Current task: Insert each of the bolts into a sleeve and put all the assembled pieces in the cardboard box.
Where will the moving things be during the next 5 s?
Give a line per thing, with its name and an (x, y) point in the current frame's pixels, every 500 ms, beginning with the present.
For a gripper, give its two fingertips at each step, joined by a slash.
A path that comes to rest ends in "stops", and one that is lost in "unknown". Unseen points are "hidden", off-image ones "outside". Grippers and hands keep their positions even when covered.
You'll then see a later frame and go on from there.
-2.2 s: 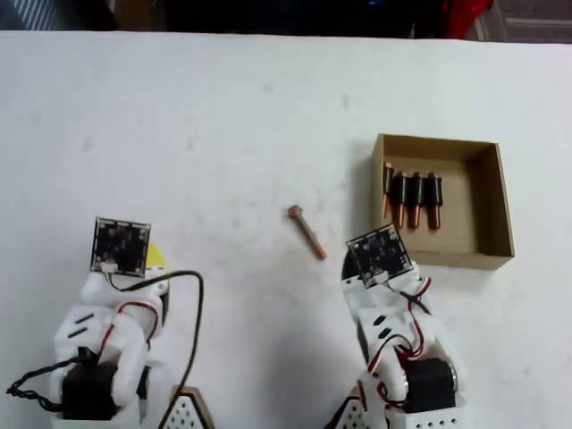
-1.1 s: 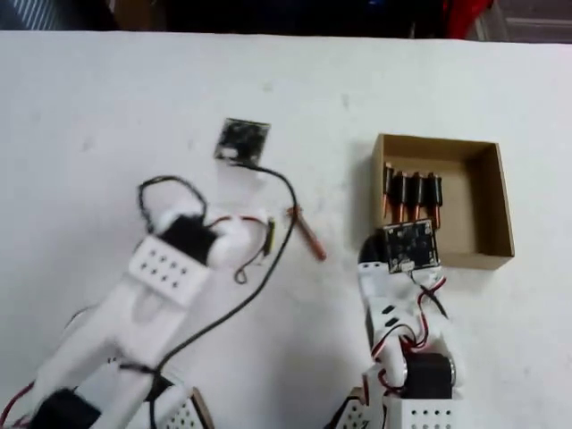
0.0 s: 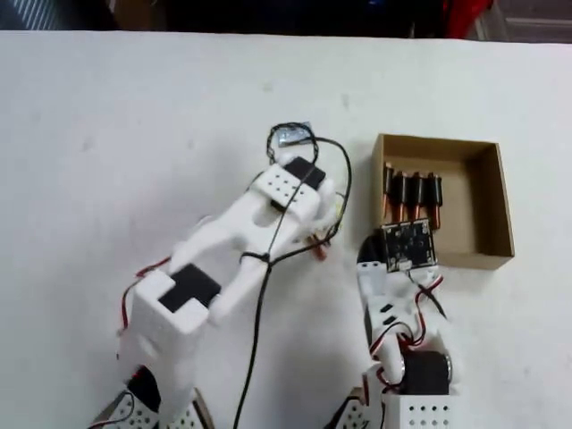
copper bolt: (307, 231) (307, 231) (307, 231) (306, 232) (280, 235) (254, 238) (237, 243) (224, 250) (212, 256) (197, 236) (188, 216)
black sleeve: (381, 243) (381, 243) (381, 243) (381, 243) (376, 243) (371, 243) (354, 237) (328, 228) (302, 218) (287, 221) (274, 224)
left gripper: (287, 225)/(314, 219) (286, 226)/(312, 217) (291, 225)/(308, 218) (294, 224)/(305, 219) (272, 224)/(283, 222) (249, 224)/(261, 226) (233, 228)/(245, 231) (221, 235)/(233, 237) (209, 241)/(221, 244) (193, 219)/(204, 221) (183, 198)/(195, 199)
right gripper: (371, 237)/(389, 234) (371, 237)/(389, 234) (371, 237)/(389, 234) (371, 237)/(389, 234) (366, 237)/(384, 234) (360, 238)/(378, 233) (343, 233)/(361, 227) (316, 224)/(335, 216) (290, 215)/(309, 205) (274, 218)/(294, 207) (260, 222)/(281, 210)

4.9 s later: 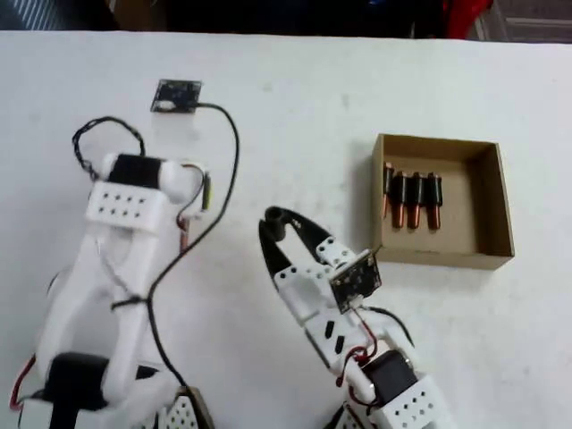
copper bolt: (185, 219) (202, 203) (218, 187) (235, 171) (244, 179) (251, 183) (253, 183) (256, 189) (262, 206) (263, 212) (264, 213)
black sleeve: (275, 223) (268, 228) (261, 232) (254, 236) (267, 222) stops
left gripper: (180, 201)/(191, 202) (195, 186)/(209, 187) (209, 171)/(226, 173) (224, 156)/(244, 158) (233, 162)/(253, 165) (241, 167)/(262, 171) (243, 166)/(264, 170) (246, 173)/(266, 177) (252, 191)/(271, 194) (254, 197)/(272, 200) (254, 198)/(273, 200)
right gripper: (262, 221)/(282, 209) (255, 226)/(275, 213) (248, 231)/(267, 217) (241, 236)/(259, 222) (255, 221)/(273, 207) stops

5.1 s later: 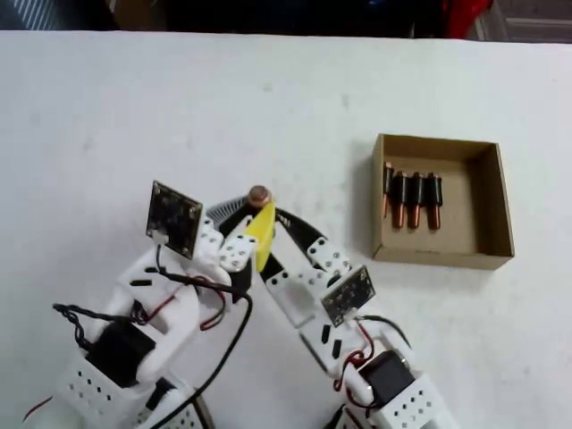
copper bolt: (264, 213) (263, 214) (265, 224) (265, 228) (268, 228) (273, 226) (279, 224) (289, 219) (298, 215) (336, 201) (392, 183)
black sleeve: (265, 224) (266, 224) (266, 225) (265, 225) (267, 225) (273, 225) (278, 223) (288, 219) (298, 214) (336, 200) (392, 180)
left gripper: (254, 198)/(273, 200) (252, 195)/(275, 200) (250, 192)/(282, 203) (244, 178)/(282, 191) (198, 160)/(226, 168) (112, 154)/(118, 155) (108, 187)/(113, 188) (122, 209)/(128, 210) (137, 231)/(142, 232) (146, 249)/(151, 250) (151, 264)/(156, 265)
right gripper: (254, 222)/(274, 208) (256, 221)/(276, 207) (254, 221)/(275, 208) (254, 222)/(275, 208) (255, 222)/(277, 208) (258, 220)/(281, 207) (264, 219)/(286, 206) (274, 213)/(297, 202) (285, 208)/(308, 197) (324, 193)/(346, 186) (382, 173)/(402, 169)

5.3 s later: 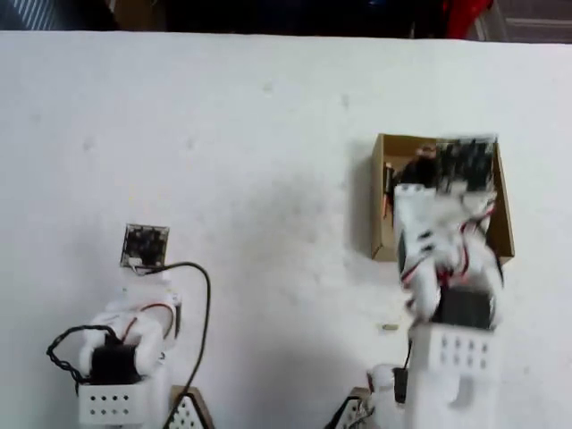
copper bolt: (426, 172) (464, 186) (459, 197) (451, 198) hidden hidden hidden hidden (450, 200) stops
black sleeve: (426, 168) hidden hidden hidden hidden hidden hidden hidden (450, 192) stops
right gripper: (416, 161)/(436, 159) (455, 177)/(474, 178) (450, 189)/(467, 189) (443, 192)/(459, 191) (439, 180)/(458, 178) (430, 172)/(451, 168) (419, 170)/(441, 166) (407, 189)/(428, 185) (404, 215)/(424, 213) (402, 226)/(419, 225) (393, 219)/(410, 217)

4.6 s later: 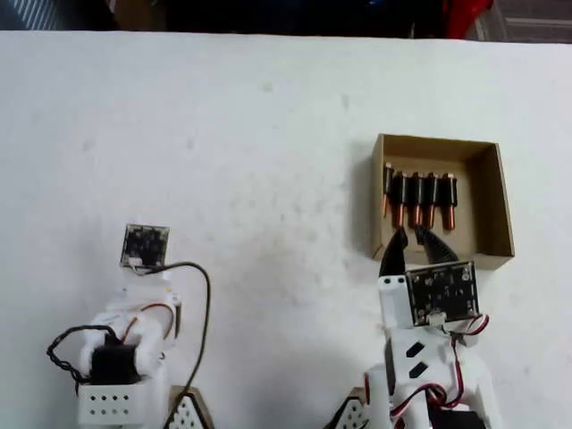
right gripper: (401, 228)/(418, 226) (391, 217)/(408, 214) (377, 238)/(392, 235) (374, 251)/(389, 248) (373, 260)/(387, 256) (372, 281)/(386, 277) (371, 294)/(385, 290) (378, 292)/(393, 292) stops

